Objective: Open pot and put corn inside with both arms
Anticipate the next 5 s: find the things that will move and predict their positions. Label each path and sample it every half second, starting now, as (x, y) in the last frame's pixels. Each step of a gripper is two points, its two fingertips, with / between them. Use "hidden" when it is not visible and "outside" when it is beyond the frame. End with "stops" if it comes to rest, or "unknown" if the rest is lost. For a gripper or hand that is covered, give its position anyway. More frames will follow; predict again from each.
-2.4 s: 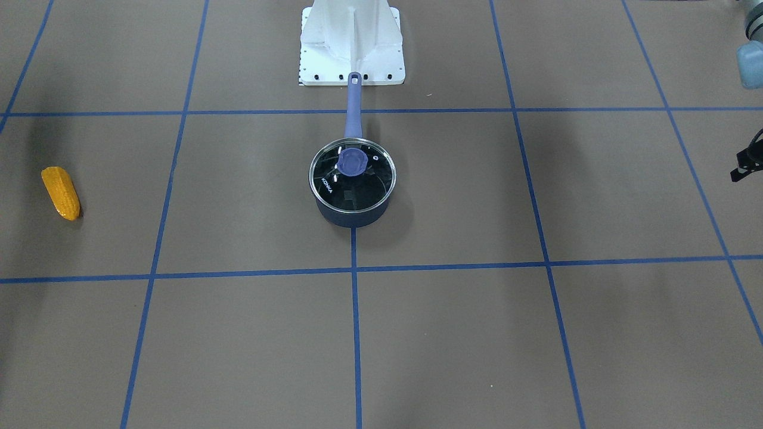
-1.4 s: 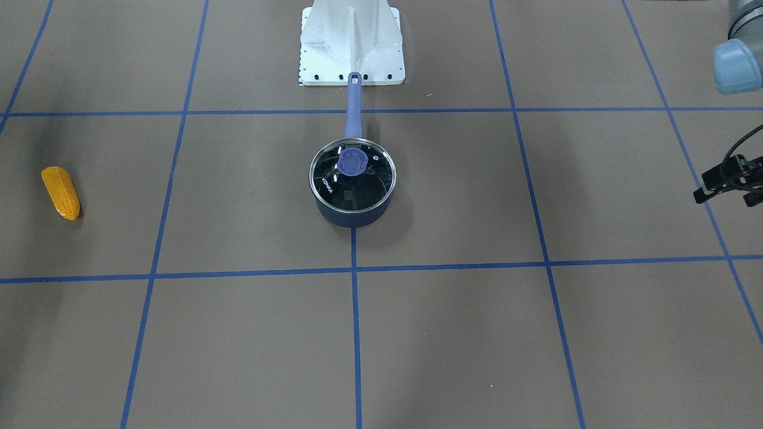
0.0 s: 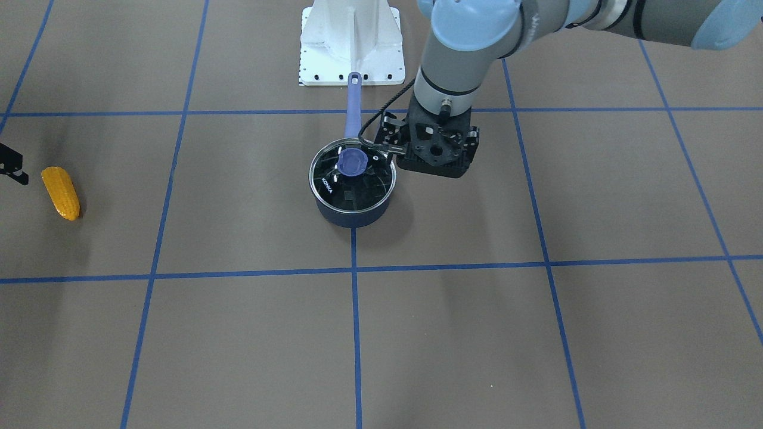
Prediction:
yellow corn cob: (61, 193) (61, 193) (61, 193) (61, 193) (61, 193) (62, 195) (65, 198) (68, 201) (72, 205) (76, 209) (81, 213)
robot's left gripper: (444, 172)/(393, 163) (408, 163)/(359, 153) (406, 162)/(358, 152) (406, 163)/(359, 154) (407, 163)/(360, 154) (408, 164)/(361, 154) (409, 164)/(361, 154) (404, 161)/(356, 151) (383, 153)/(338, 142) (368, 172)/(325, 160) (371, 176)/(328, 164)
robot's right gripper: (25, 183)/outside (60, 178)/(14, 193) (69, 178)/(28, 193) (78, 179)/(38, 195) (78, 180)/(45, 194) (74, 182)/(50, 194) (73, 184)/(55, 193) (76, 188)/(59, 197) (82, 194)/(64, 204) (87, 198)/(69, 208) (92, 201)/(74, 212)

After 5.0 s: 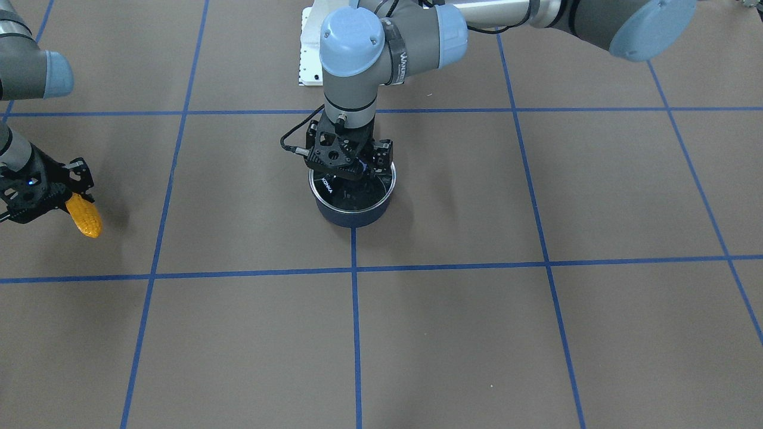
yellow corn cob: (81, 213) (81, 213) (81, 213) (81, 213) (81, 213) (83, 214) (91, 215) (126, 209) (210, 190) (278, 175) (326, 162)
glass lid with blue knob: (353, 174) (353, 174) (353, 174) (352, 174) (351, 174) (350, 175) (351, 176) (366, 181) (406, 191) (456, 201) (517, 210)
robot's left gripper: (370, 176)/(327, 164) (377, 177)/(335, 166) (373, 171)/(336, 162) (369, 169)/(336, 161) (366, 167)/(336, 160) (363, 166)/(336, 160) (364, 166)/(336, 159) (374, 170)/(345, 163) (415, 182)/(385, 173) (469, 194)/(439, 184) (540, 208)/(511, 196)
robot's right gripper: (92, 201)/(74, 212) (91, 202)/(73, 212) (91, 202)/(73, 212) (91, 202)/(73, 212) (91, 202)/(73, 212) (90, 202)/(72, 212) (93, 203)/(75, 213) (118, 202)/(100, 214) (199, 184)/(182, 196) (294, 155)/(278, 166) (343, 142)/(327, 153)

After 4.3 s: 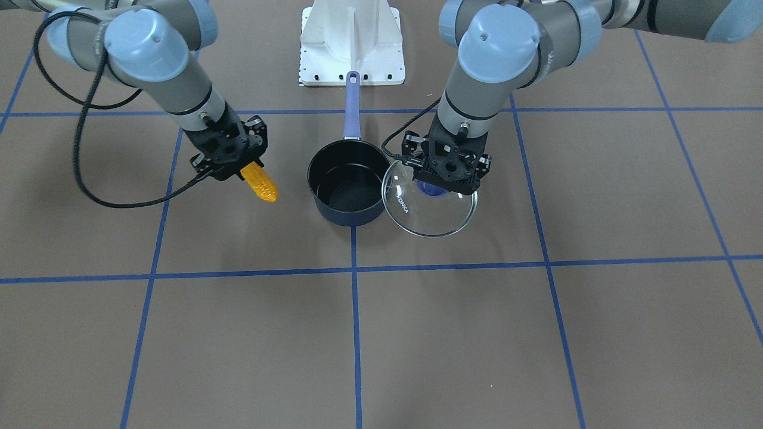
yellow corn cob: (258, 180) (306, 168) (351, 160) (346, 186) (339, 187) stops
glass lid with blue knob: (429, 197) (491, 206) (549, 214) (570, 213) (588, 206) (593, 197) (590, 200) (587, 203) (582, 210) stops
robot's left gripper: (445, 188)/(415, 179) (509, 203)/(480, 192) (567, 210)/(537, 198) (599, 210)/(571, 198) (614, 200)/(588, 189) (610, 195)/(586, 184) (606, 197)/(582, 186) (605, 200)/(580, 188) (609, 205)/(578, 190) (623, 209)/(585, 191) (694, 212)/(651, 195)
robot's right gripper: (259, 168)/(242, 179) (326, 144)/(310, 155) (352, 139)/(335, 152) (363, 128)/(328, 156) (354, 144)/(315, 174) (346, 151)/(307, 181) (343, 153)/(304, 183) (339, 155)/(300, 185) (337, 157)/(299, 187) (312, 171)/(270, 199) (239, 196)/(191, 220)

